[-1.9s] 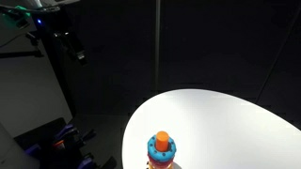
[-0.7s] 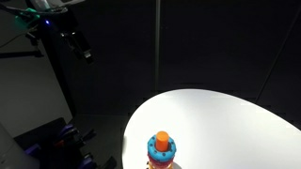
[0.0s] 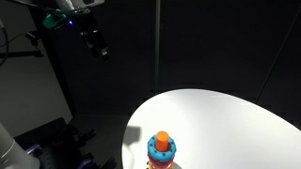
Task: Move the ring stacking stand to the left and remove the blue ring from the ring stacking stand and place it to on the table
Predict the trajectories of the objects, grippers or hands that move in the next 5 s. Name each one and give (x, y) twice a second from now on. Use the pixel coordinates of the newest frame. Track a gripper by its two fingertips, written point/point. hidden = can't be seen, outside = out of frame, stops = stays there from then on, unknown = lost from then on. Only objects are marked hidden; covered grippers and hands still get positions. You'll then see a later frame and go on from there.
gripper: (107, 62)/(98, 59) (119, 63)/(112, 61) (133, 67)/(125, 66) (142, 77)/(134, 73) (150, 90)/(143, 83) (162, 104)/(154, 93) (165, 112)/(157, 98) (164, 113)/(157, 99) (164, 128)/(158, 111) (167, 144)/(162, 123) (166, 149)/(162, 127)

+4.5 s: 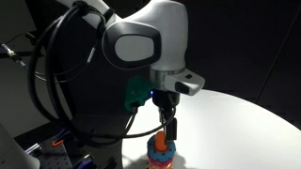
ring stacking stand: (161, 157) (161, 157) (161, 156) (161, 156) (161, 145) (161, 131) (157, 119) (156, 112) (156, 110) stops
blue dotted ring: (162, 148) (162, 148) (161, 147) (161, 146) (162, 134) (161, 120) (158, 109) (157, 102) stops
gripper: (167, 144)/(163, 123) (166, 149)/(162, 127) (164, 148)/(162, 134) (164, 145)/(162, 135) (165, 133)/(163, 124) (164, 118)/(161, 111) (160, 107)/(157, 101) (160, 99)/(156, 94) (159, 98)/(156, 94) (161, 98)/(157, 94) (165, 99)/(157, 91)

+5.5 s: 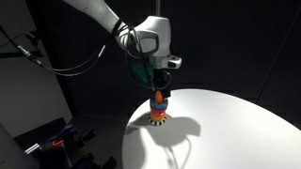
gripper: (164, 103)/(157, 94) (163, 105)/(155, 93) (163, 103)/(155, 90) (165, 102)/(158, 88) (166, 107)/(159, 93) (166, 112)/(159, 97) (166, 112)/(159, 97) (165, 111)/(158, 96) (163, 114)/(157, 99) stops

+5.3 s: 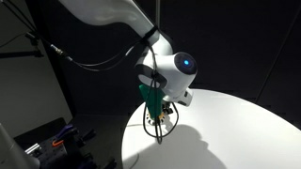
gripper: (161, 112)/(157, 101) (161, 109)/(158, 101) (161, 107)/(158, 101) (160, 106)/(158, 100) (161, 102)/(158, 97) (161, 97)/(158, 92) (161, 94)/(158, 89) (165, 98)/(160, 90) (169, 104)/(160, 89) (167, 110)/(159, 94) (164, 113)/(156, 97)

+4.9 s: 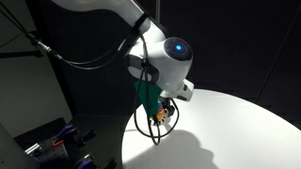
blue dotted ring: (155, 100) (155, 100) hidden hidden hidden hidden hidden hidden (161, 93) (164, 90) (168, 92)
gripper: (164, 113)/(157, 97) (163, 113)/(156, 97) (164, 113)/(157, 97) (164, 113)/(157, 97) (162, 110)/(158, 101) (162, 106)/(160, 101) (162, 106)/(160, 101) (163, 104)/(161, 99) (165, 98)/(163, 93) (167, 94)/(164, 89) (172, 95)/(169, 90)

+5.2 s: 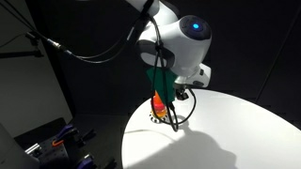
blue dotted ring: (169, 93) (171, 108) (172, 123) (167, 134) (164, 141) stops
gripper: (175, 96)/(172, 91) (183, 106)/(180, 100) (179, 126)/(176, 120) (173, 139)/(170, 133) (171, 144)/(166, 136) (172, 146)/(162, 129) (165, 130)/(154, 117) (156, 114)/(147, 103) (152, 96)/(143, 87) (150, 81)/(140, 73) (148, 80)/(138, 72)

